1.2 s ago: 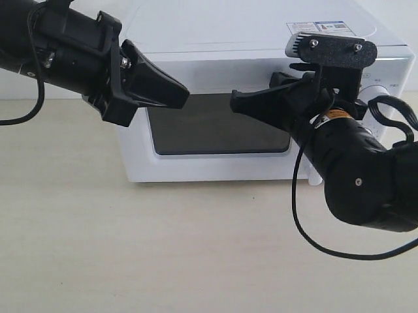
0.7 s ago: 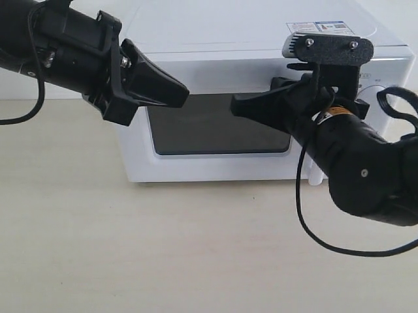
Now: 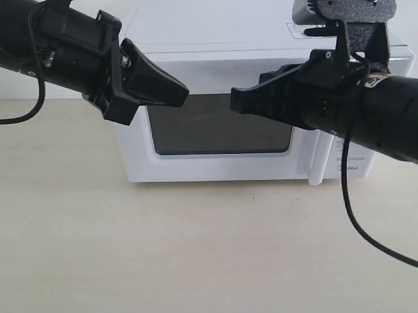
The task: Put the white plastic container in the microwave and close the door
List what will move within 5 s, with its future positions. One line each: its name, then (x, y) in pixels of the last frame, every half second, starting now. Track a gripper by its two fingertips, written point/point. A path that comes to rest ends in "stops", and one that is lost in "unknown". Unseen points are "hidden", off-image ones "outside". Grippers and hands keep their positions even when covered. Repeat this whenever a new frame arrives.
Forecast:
robot's left gripper: (155, 81)/(156, 82) (155, 81)/(156, 82) (154, 78)/(155, 79) outside outside outside outside outside outside outside outside
robot's right gripper: (262, 82)/(262, 82) (256, 87)/(256, 87) stops

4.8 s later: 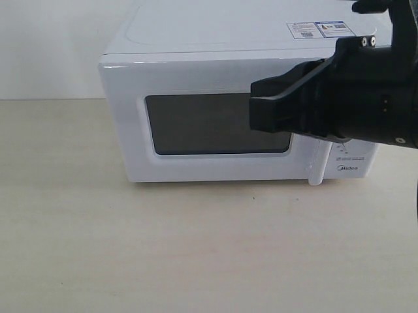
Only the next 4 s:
robot's right gripper: (255, 90)/(255, 90) (257, 85)/(257, 85) outside outside outside outside outside stops

